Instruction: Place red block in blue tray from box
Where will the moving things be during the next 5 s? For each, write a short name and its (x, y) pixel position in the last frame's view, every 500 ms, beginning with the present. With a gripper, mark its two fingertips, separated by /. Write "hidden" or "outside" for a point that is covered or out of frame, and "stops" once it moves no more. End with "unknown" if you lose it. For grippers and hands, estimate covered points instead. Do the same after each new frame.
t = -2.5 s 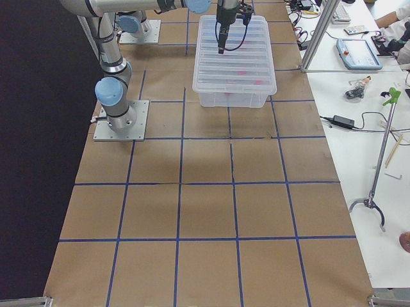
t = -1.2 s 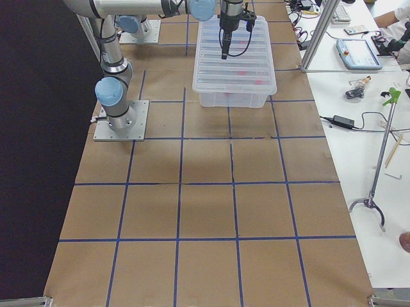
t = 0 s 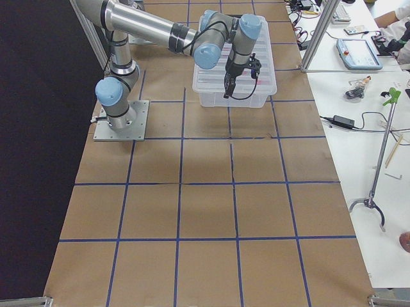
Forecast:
clear plastic box lid: (234, 54) (234, 54) (234, 54) (235, 59) (235, 64) (235, 69) (235, 75) (235, 81) (236, 85) stops
robot's left gripper: outside outside outside outside outside outside outside/(214, 2) (225, 5)/(212, 8) (232, 17)/(217, 17) (236, 35)/(222, 35) (235, 46)/(222, 46)
robot's right gripper: (227, 83)/(225, 98) (224, 88)/(222, 103) (224, 86)/(222, 101) (224, 91)/(224, 106) (225, 99)/(227, 113) (225, 108)/(227, 121) (223, 116)/(225, 129) (222, 123)/(224, 137) (222, 127)/(224, 141) (226, 114)/(228, 128) (231, 73)/(229, 87)

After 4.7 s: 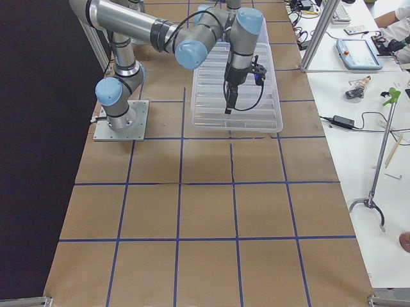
robot's left gripper: (237, 41)/(223, 41) (234, 50)/(221, 50) (231, 53)/(224, 53) (233, 43)/(228, 43) (233, 17)/(227, 18) (232, 1)/(227, 2) (231, 13)/(226, 12) (232, 24)/(228, 23) (236, 25)/(227, 24) (235, 10)/(222, 9) outside
robot's right gripper: (228, 98)/(228, 112) (233, 58)/(230, 71) (230, 39)/(227, 53) (226, 40)/(223, 54) (224, 41)/(222, 54) (226, 47)/(223, 61) (231, 79)/(228, 95) (231, 126)/(230, 145) (226, 141)/(225, 159) (223, 135)/(222, 153) (224, 128)/(223, 146)

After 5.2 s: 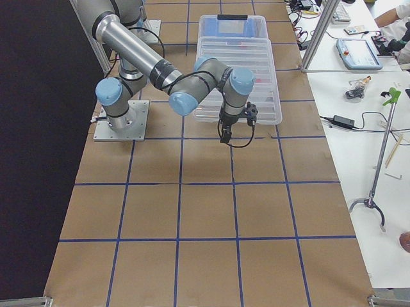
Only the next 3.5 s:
clear plastic box lid: (236, 79) (236, 72) (235, 66) (235, 61) (235, 56) (235, 52) stops
robot's right gripper: (223, 124)/(223, 142) (219, 116)/(219, 133) (220, 108)/(222, 125) (222, 100)/(223, 116) (222, 91)/(224, 107) (228, 87)/(231, 101) (230, 61)/(230, 75) (228, 43)/(226, 55)

